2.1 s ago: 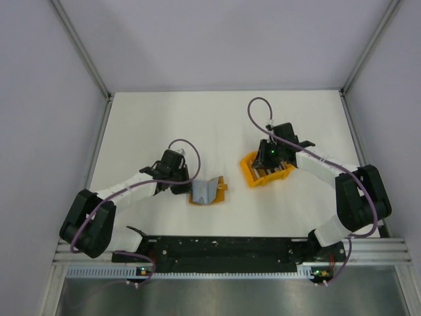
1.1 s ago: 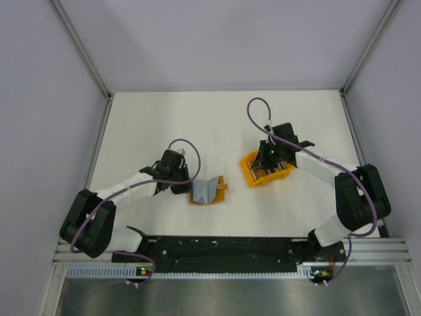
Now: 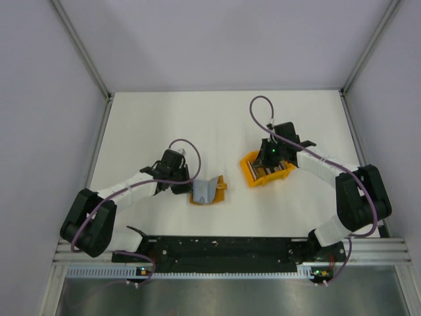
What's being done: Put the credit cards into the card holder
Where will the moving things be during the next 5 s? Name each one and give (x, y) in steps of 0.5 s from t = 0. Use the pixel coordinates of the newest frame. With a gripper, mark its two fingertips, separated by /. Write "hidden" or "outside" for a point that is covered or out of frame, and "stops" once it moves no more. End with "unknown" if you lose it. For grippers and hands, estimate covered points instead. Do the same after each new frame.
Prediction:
yellow plastic card bin: (266, 169) (266, 169) (264, 168) (261, 170) (258, 171) (257, 172) (256, 172) (255, 172) (253, 173) (250, 174) (248, 175)
gold credit card: (253, 171) (253, 171) (253, 170) (250, 171) (247, 172) (246, 173) (245, 173) (244, 173) (242, 174) (240, 175) (238, 176)
robot's right gripper: (253, 165)/(253, 165) (255, 166)/(255, 166) (255, 167)/(256, 167) (253, 169)/(254, 169) (249, 170)/(251, 170) (246, 171)/(248, 171) (242, 171)/(243, 171) (242, 170)/(244, 170) (239, 169)/(241, 169) (240, 172)/(241, 171) (234, 175)/(235, 175)

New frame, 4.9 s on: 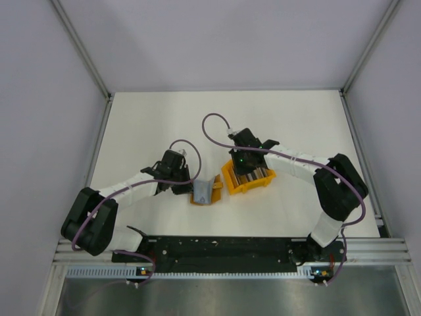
yellow plastic card bin: (248, 175) (248, 175) (248, 175) (249, 172) (248, 171) (249, 171) (253, 168) (256, 167) stops
orange card holder with blue-grey sleeves: (206, 191) (206, 191) (205, 191) (205, 191) (205, 192) (208, 193) (207, 196) (205, 198) (203, 199) stops
gold credit card: (238, 176) (238, 176) (238, 176) (239, 171) (238, 162) (232, 180) (239, 178) (239, 189) (241, 201) (227, 200) (210, 196)
robot's left gripper: (195, 191)/(195, 191) (195, 191)/(195, 191) (195, 191)/(195, 191) (195, 191)/(195, 191) (194, 192)/(194, 192) (194, 190)/(194, 190) (192, 195)/(192, 195) (189, 195)/(189, 195) (188, 198)/(188, 198) stops
robot's right gripper: (235, 175)/(236, 175) (233, 176)/(234, 175) (235, 176)/(235, 176) (242, 167)/(242, 167) (238, 158)/(238, 158) (235, 179)/(235, 179) (242, 174)/(242, 174) (239, 192)/(239, 192) (238, 200)/(239, 200) (239, 198)/(239, 198) (210, 189)/(210, 189)

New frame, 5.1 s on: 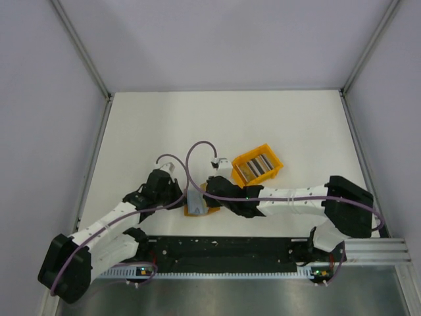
gold credit card: (205, 195) (199, 193) (192, 192) (191, 192) (191, 191) (191, 191) hidden hidden hidden hidden hidden
robot's right gripper: (204, 195)/(204, 195) (192, 191)/(192, 191) (191, 193)/(191, 193) stops

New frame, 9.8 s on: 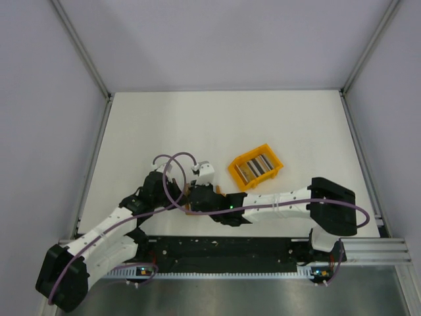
gold credit card: (189, 196) hidden hidden hidden (191, 192) (192, 192) hidden hidden hidden (214, 188) hidden
robot's right gripper: (189, 195)/(189, 195) (192, 194)/(192, 194) (192, 195)/(192, 195) (192, 195)/(192, 195) (191, 195)/(191, 195) (191, 194)/(191, 194) (196, 194)/(196, 194) (200, 193)/(200, 193) (212, 188)/(212, 188) (217, 190)/(217, 190) (218, 191)/(218, 191)

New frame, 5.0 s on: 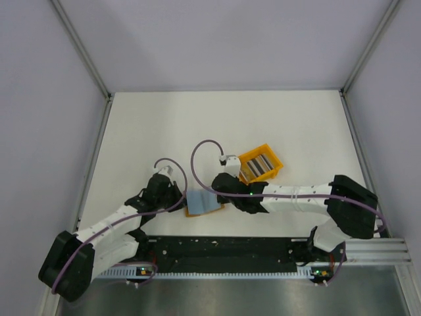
gold credit card: hidden hidden (205, 184) (212, 186) (221, 189) hidden (217, 193) (217, 192) (218, 183) (206, 192) (210, 199)
robot's right gripper: (218, 191)/(218, 191) (209, 197)/(209, 197) (202, 192)/(202, 192) (217, 193)/(217, 193) (221, 190)/(221, 190) (222, 193)/(222, 193) (217, 192)/(217, 192) (216, 192)/(216, 192) (220, 187)/(220, 187) (203, 196)/(203, 196) (205, 199)/(205, 199)

